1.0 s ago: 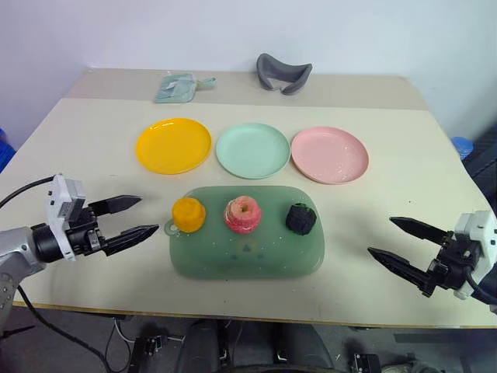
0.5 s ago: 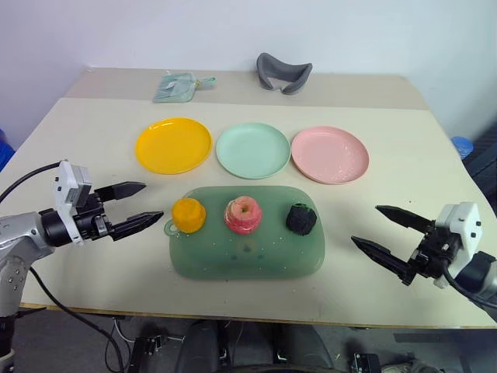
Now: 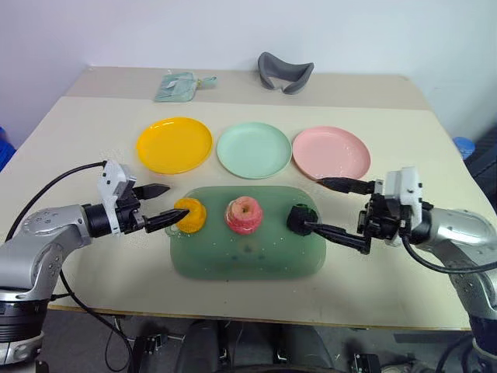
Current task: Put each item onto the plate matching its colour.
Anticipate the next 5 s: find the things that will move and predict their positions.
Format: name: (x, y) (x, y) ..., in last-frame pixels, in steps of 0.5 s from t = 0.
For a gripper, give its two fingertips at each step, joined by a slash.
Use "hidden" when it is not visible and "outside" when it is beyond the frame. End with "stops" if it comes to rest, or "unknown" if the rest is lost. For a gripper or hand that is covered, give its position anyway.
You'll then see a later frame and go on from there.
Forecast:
yellow toy pepper: (189, 214) (183, 184) (177, 153) (159, 124) (161, 137) (165, 138) (172, 143) stops
left gripper: (170, 187)/(189, 211) (166, 169)/(190, 184) (162, 151)/(191, 157) (146, 127)/(174, 127) (147, 139)/(173, 139) (154, 142)/(179, 146) (167, 155)/(193, 169) (182, 182)/(196, 210) (184, 211)/(186, 251) (180, 211)/(181, 251) (177, 211)/(180, 250)
right gripper: (316, 181)/(304, 224) (311, 177)/(299, 220) (306, 174)/(294, 217) (300, 152)/(285, 191) (292, 131)/(271, 163) (286, 137)/(266, 168) (274, 156)/(258, 190) (265, 183)/(252, 217) (263, 188)/(252, 221) (259, 191)/(248, 225) (254, 196)/(245, 230)

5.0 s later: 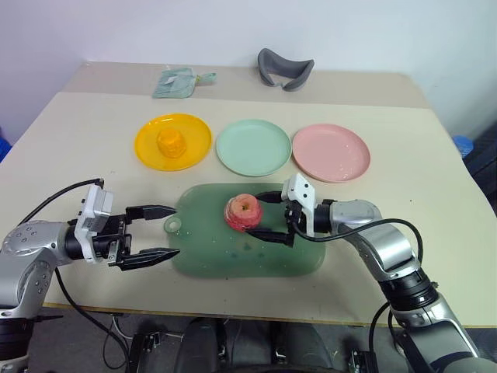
pink apple: (243, 214) (242, 214) (242, 214) (241, 209) (295, 115) (331, 139) (333, 139) (335, 139) (342, 141) stops
dark green toy pepper: hidden hidden hidden (304, 219) (303, 218) (298, 215) (298, 215) (298, 215) (302, 217) (294, 206) (277, 153)
left gripper: (177, 211)/(180, 250) (178, 211)/(183, 251) (180, 211)/(186, 251) (182, 210)/(189, 249) (190, 201)/(200, 238) (194, 191)/(208, 225) (197, 181)/(214, 212) (205, 187)/(220, 221) (209, 190)/(222, 224) (205, 189)/(220, 222) (191, 173)/(213, 199)
right gripper: (254, 196)/(245, 230) (252, 197)/(244, 228) (250, 198)/(243, 225) (252, 193)/(242, 218) (308, 104)/(291, 121) (342, 129)/(325, 141) (349, 131)/(323, 145) (353, 165)/(329, 182) (317, 192)/(294, 207) (296, 197)/(284, 212) (283, 148)/(266, 158)

